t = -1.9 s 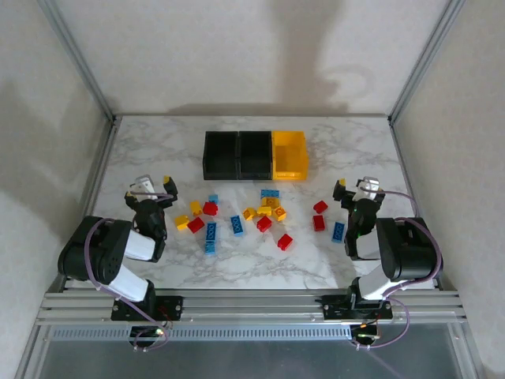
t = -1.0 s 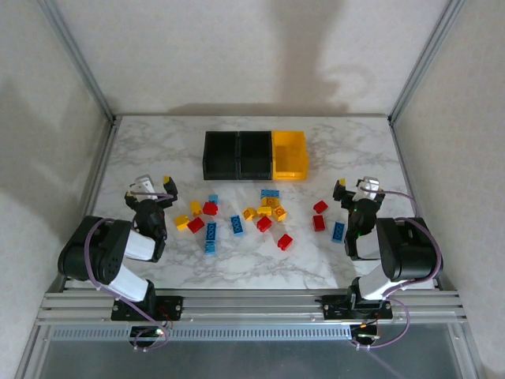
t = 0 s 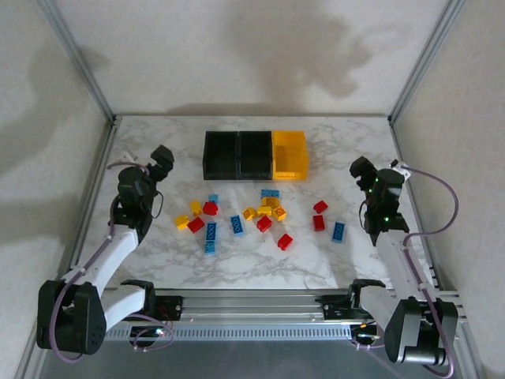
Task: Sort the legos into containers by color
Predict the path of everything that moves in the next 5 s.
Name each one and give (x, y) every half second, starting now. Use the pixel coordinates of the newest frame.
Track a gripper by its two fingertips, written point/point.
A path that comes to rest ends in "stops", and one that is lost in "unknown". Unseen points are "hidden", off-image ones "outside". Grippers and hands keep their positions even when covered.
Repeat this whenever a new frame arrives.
red lego brick: (319, 223) (319, 223) (319, 223) (312, 214) (306, 204) hidden (287, 160) stops
robot's left gripper: (143, 164)/(162, 148) (190, 200)/(206, 192) (204, 218)/(220, 211) (207, 222)/(224, 215) (210, 218)/(227, 212) (207, 210)/(225, 202) (206, 209)/(224, 200) (202, 210)/(221, 200) (194, 210)/(213, 200) (197, 208)/(215, 199) (201, 209)/(220, 202)
robot's right gripper: (363, 161)/(380, 179) (332, 191)/(346, 199) (312, 212)/(330, 217) (302, 221)/(317, 224) (303, 216)/(311, 218) (285, 165)/(292, 166) (286, 156)/(293, 158) (283, 155)/(294, 157) (283, 151)/(300, 154) (291, 172)/(307, 175) (291, 195)/(306, 198)

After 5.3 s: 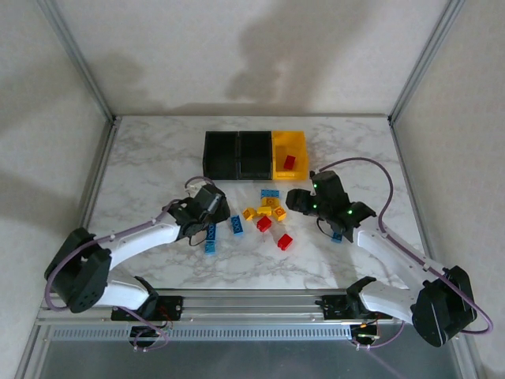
long blue lego brick: (211, 231) (211, 232) (213, 237) (215, 237) (215, 238) hidden hidden hidden (238, 194) (238, 201) hidden
robot's left gripper: (203, 213)/(222, 207) (207, 213)/(225, 208) (205, 226)/(223, 223) (202, 228)/(222, 223) (201, 237)/(222, 231) (210, 232)/(219, 229) (215, 220)/(222, 218) (230, 183)/(236, 182) (244, 155)/(254, 153) (222, 189)/(243, 186) (231, 202)/(253, 198)
robot's right gripper: (290, 198)/(305, 201) (289, 201)/(304, 204) (289, 201)/(303, 205) (288, 202)/(303, 206) (288, 202)/(303, 205) (289, 201)/(304, 204) (287, 204)/(301, 207) (279, 205)/(292, 207) (282, 200)/(295, 202) (282, 201)/(297, 204) (283, 200)/(299, 202)

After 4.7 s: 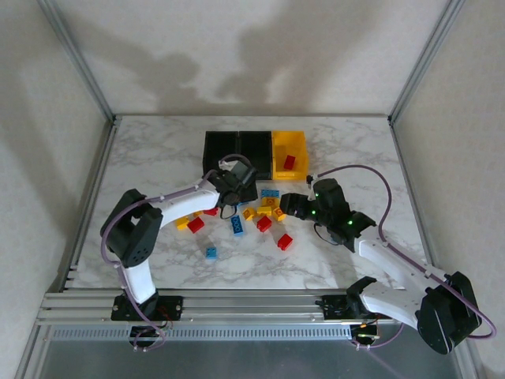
long blue lego brick: (238, 201) hidden hidden hidden hidden (256, 165) stops
robot's left gripper: (227, 195)/(249, 191) (229, 202)/(251, 197) (236, 199)/(248, 197) (245, 160)/(258, 158) (249, 156)/(261, 153) (247, 158)/(265, 155) (242, 156)/(262, 152) (210, 193)/(229, 191) (223, 217)/(242, 216) (228, 226)/(240, 225) (230, 223)/(238, 222)
robot's right gripper: (282, 200)/(298, 203) (284, 200)/(299, 202) (285, 201)/(300, 203) (285, 201)/(301, 203) (286, 200)/(302, 203) (287, 201)/(303, 204) (288, 202)/(304, 205) (284, 204)/(300, 206) (284, 205)/(299, 208) (284, 208)/(299, 211) (279, 223)/(293, 224)

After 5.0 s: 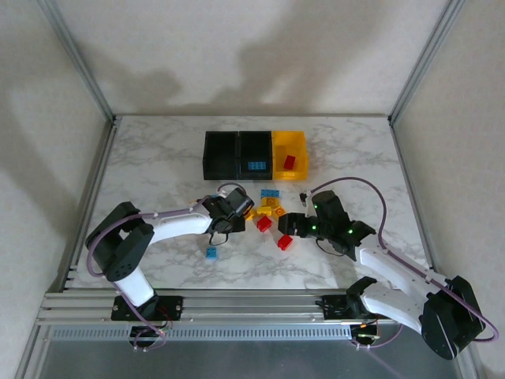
robot's left gripper: (230, 222)/(238, 222) (241, 177)/(249, 176) (253, 153)/(261, 152) (251, 155)/(263, 154) (244, 157)/(258, 155) (196, 185)/(213, 181) (167, 217)/(184, 210) (171, 221)/(186, 214) (175, 222)/(185, 218) (176, 205)/(187, 200) (203, 169)/(213, 165)
robot's right gripper: (279, 223)/(293, 224) (276, 221)/(290, 222) (278, 217)/(292, 218) (278, 214)/(292, 215) (279, 210)/(293, 211) (260, 218)/(275, 216) (231, 227)/(246, 221) (231, 225)/(246, 219) (232, 225)/(247, 219) (234, 222)/(249, 217) (247, 205)/(263, 202)

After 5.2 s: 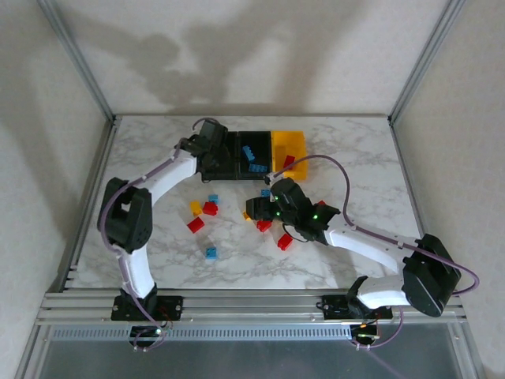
long blue lego brick: hidden hidden hidden hidden hidden (338, 232) hidden hidden hidden (257, 157) (258, 157)
robot's left gripper: (213, 159)/(223, 156) (219, 159)/(229, 156) (217, 159)/(230, 156) (223, 161)/(240, 157) (235, 204)/(251, 205) (247, 217)/(263, 219) (244, 214)/(261, 215) (216, 197)/(232, 193) (206, 194)/(221, 188) (205, 196)/(219, 189) (204, 197)/(218, 190)
robot's right gripper: (249, 204)/(265, 202) (252, 202)/(269, 200) (253, 201)/(270, 200) (273, 202)/(293, 203) (319, 208)/(336, 217) (330, 228)/(343, 235) (330, 225)/(337, 229) (288, 184)/(295, 186) (255, 155)/(262, 156) (254, 151)/(262, 153) (254, 151)/(264, 152)

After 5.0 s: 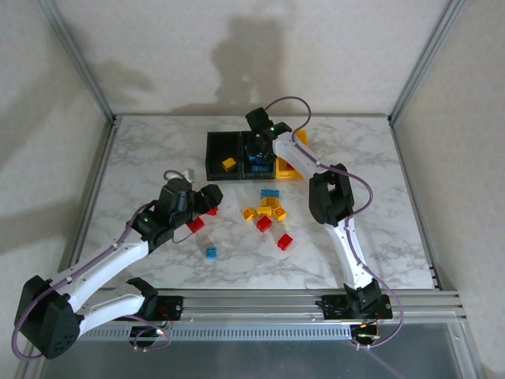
robot's left gripper: (204, 197)/(218, 190) (199, 202)/(214, 195) (212, 211)/(228, 207) (219, 219)/(235, 216) (193, 211)/(211, 204) (185, 211)/(202, 204) (189, 205)/(201, 200) (189, 205)/(199, 201) (190, 199)/(197, 196) (206, 160)/(213, 157) (215, 154)/(222, 152)
robot's right gripper: (254, 151)/(264, 152) (254, 151)/(268, 152) (278, 188)/(294, 189) (282, 205)/(298, 207) (282, 207)/(298, 209) (257, 223)/(272, 220) (251, 226)/(266, 223) (251, 227)/(265, 224) (251, 226)/(265, 223) (250, 219)/(265, 217) (251, 217)/(265, 214)

